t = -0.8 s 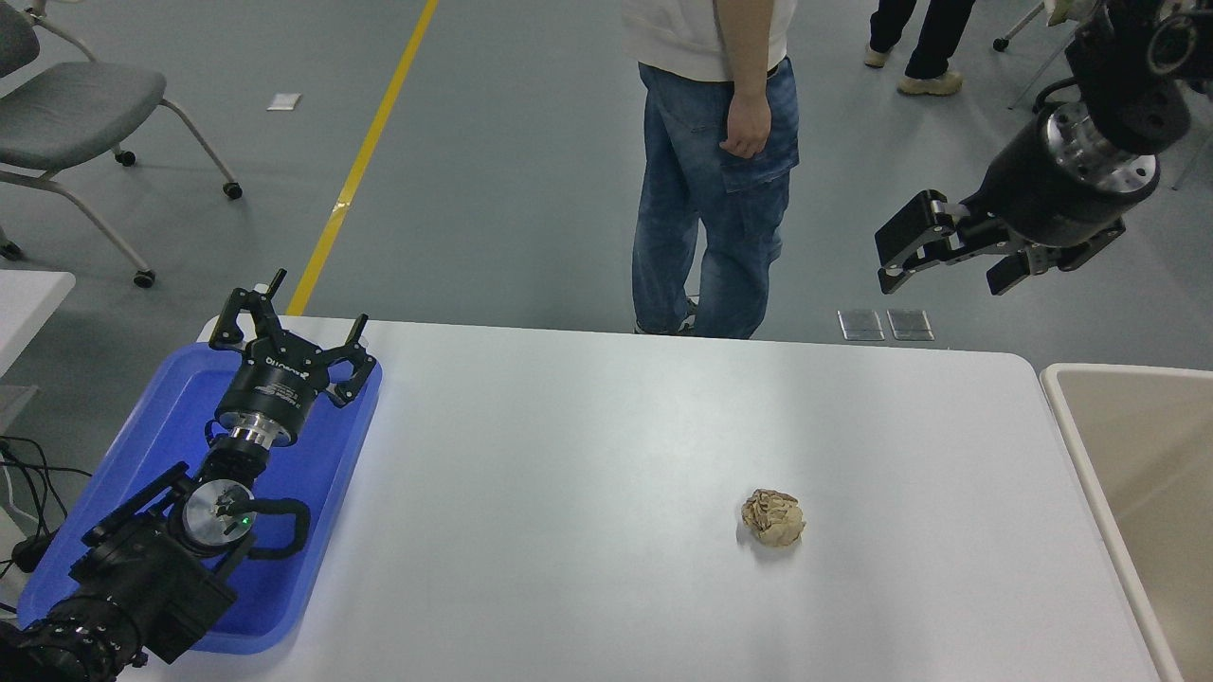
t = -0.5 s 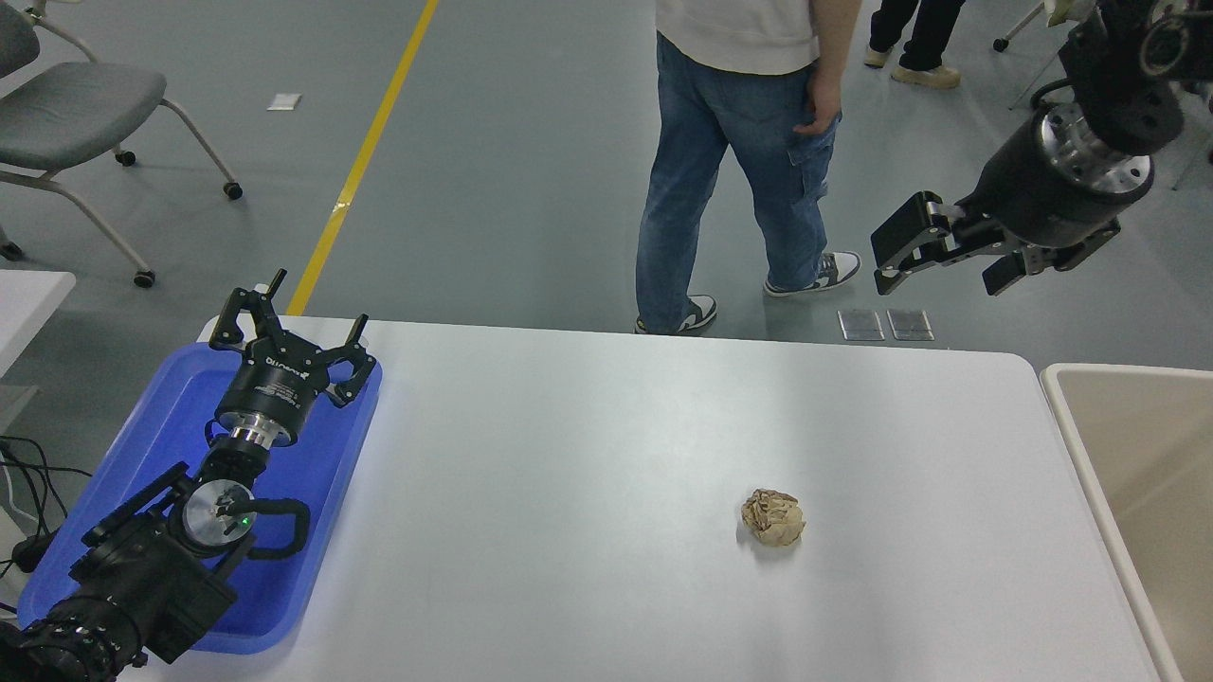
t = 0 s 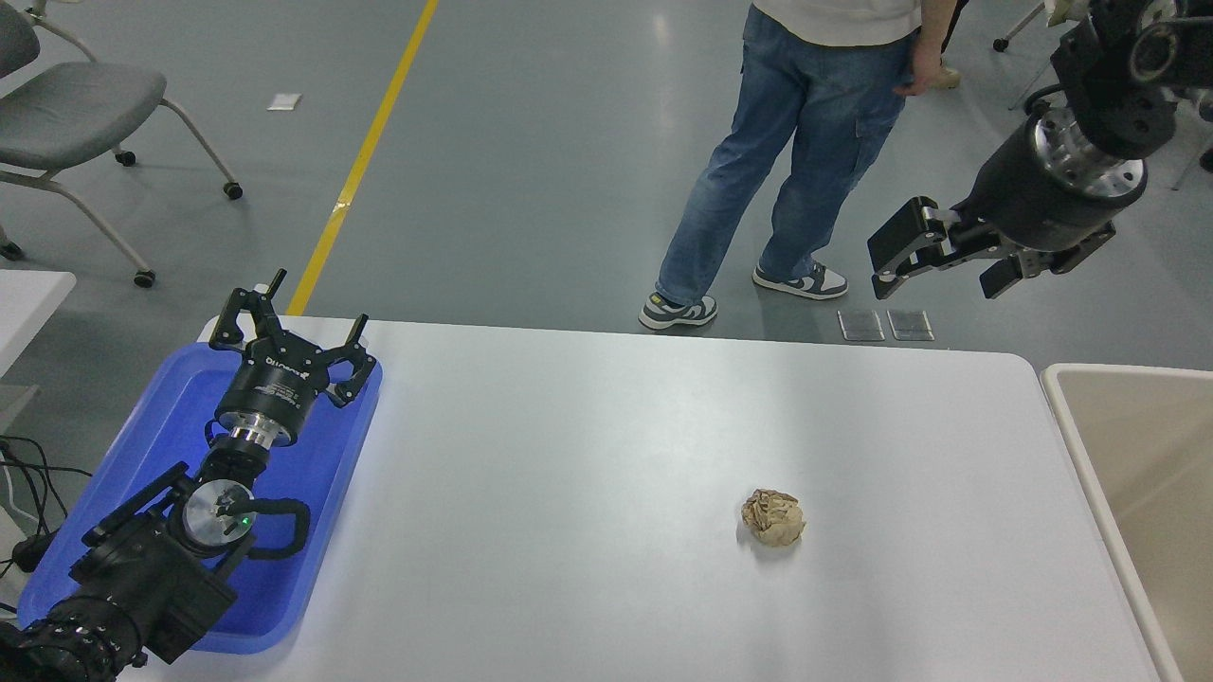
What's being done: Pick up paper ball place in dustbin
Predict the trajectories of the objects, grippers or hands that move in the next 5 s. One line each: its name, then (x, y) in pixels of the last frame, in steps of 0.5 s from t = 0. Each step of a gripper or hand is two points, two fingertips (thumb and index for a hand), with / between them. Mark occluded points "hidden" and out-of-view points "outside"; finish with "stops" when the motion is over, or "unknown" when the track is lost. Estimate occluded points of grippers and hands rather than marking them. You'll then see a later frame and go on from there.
crumpled brown paper ball: (771, 517) (771, 517) (771, 517) (771, 517) (771, 517) (771, 517) (771, 517) (771, 517) (771, 517) (773, 523) (784, 488)
bystander's hand: (898, 91)/(910, 97) (941, 78)/(955, 85) (895, 22)/(905, 34) (804, 4)/(798, 13) (801, 26)/(794, 39) (817, 35)/(809, 48) (865, 45)/(858, 57) (920, 61)/(912, 74) (908, 60)/(899, 72) (913, 62)/(902, 72) (923, 70)/(912, 83)
robot's right gripper: (885, 286)/(985, 286) (885, 293)/(985, 293) (888, 290)/(986, 292) (900, 280)/(999, 283) (863, 349)/(955, 353) (798, 419)/(878, 424) (764, 477)/(837, 488) (756, 492)/(826, 509) (755, 502)/(822, 524) (784, 518)/(784, 518) (788, 494)/(788, 494)

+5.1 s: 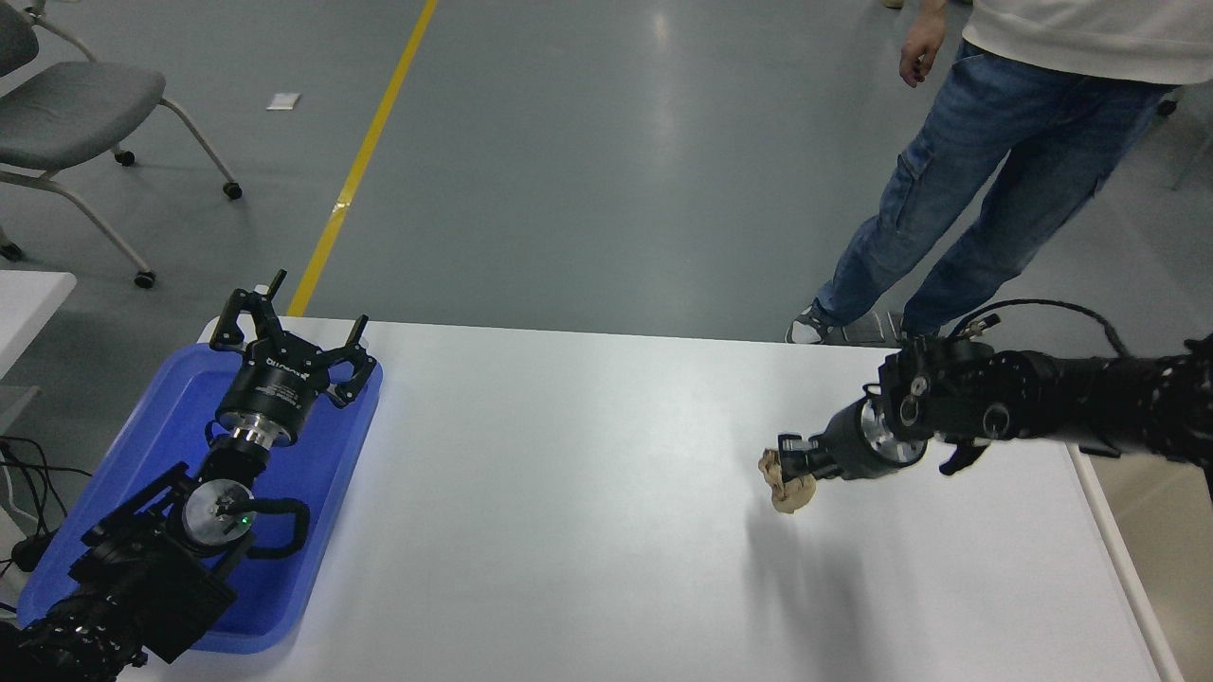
crumpled brown paper ball: (787, 479) (861, 369) (930, 272) (972, 249) (1171, 288) hidden hidden hidden (1145, 563) hidden hidden
bystander's hand: (925, 72)/(914, 85) (927, 68)/(917, 81) outside (1067, 68)/(1052, 83) (867, 21)/(836, 20) (914, 58)/(895, 67) (955, 102)/(940, 115) (928, 100)/(916, 111) (939, 98)/(927, 109) (932, 95)/(920, 107) (941, 98)/(930, 109)
robot's right gripper: (797, 477)/(797, 477) (871, 364)/(871, 364) (942, 262)/(942, 262) (997, 238)/(997, 238) (1210, 281)/(1210, 281) outside outside outside (1195, 450)/outside (1149, 299)/(1171, 371) (1129, 157)/(1084, 234)

